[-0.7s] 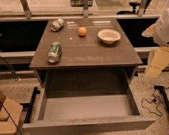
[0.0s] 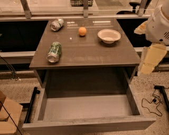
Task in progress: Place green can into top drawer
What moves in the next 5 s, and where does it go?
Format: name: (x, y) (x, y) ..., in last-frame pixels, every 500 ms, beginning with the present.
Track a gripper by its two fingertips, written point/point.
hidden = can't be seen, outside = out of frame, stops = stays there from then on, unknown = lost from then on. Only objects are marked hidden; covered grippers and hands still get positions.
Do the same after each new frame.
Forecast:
robot gripper with yellow fingers: (143, 76)/(135, 32) (129, 72)/(119, 29) (116, 68)/(103, 26) (104, 64)/(88, 24) (87, 57)/(69, 19) (72, 55)/(52, 22) (65, 56)/(44, 26) (63, 57)/(43, 31) (64, 57)/(46, 33) (65, 58)/(48, 36) (65, 60)/(50, 43)

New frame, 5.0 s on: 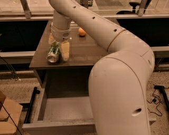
green can: (54, 52) (52, 56) (50, 55) (55, 52) (64, 55) (71, 65) (73, 74) (73, 84) (74, 93) (75, 94) (77, 98)
robot gripper with yellow fingers: (65, 60)/(50, 43) (62, 59)/(51, 48) (61, 56)/(51, 46) (67, 55)/(57, 45) (76, 58)/(66, 47) (82, 69)/(74, 58) (84, 79)/(77, 68) (84, 89)/(78, 78) (83, 99)/(78, 88) (84, 101)/(79, 90) (84, 105)/(81, 94)

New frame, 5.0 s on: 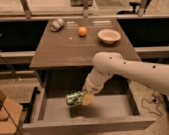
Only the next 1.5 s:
green can: (77, 98) (76, 100) (75, 101) (74, 103)
robot gripper with yellow fingers: (84, 105)/(81, 94) (83, 106)/(80, 96) (82, 108)/(80, 97) (82, 109)/(79, 98)

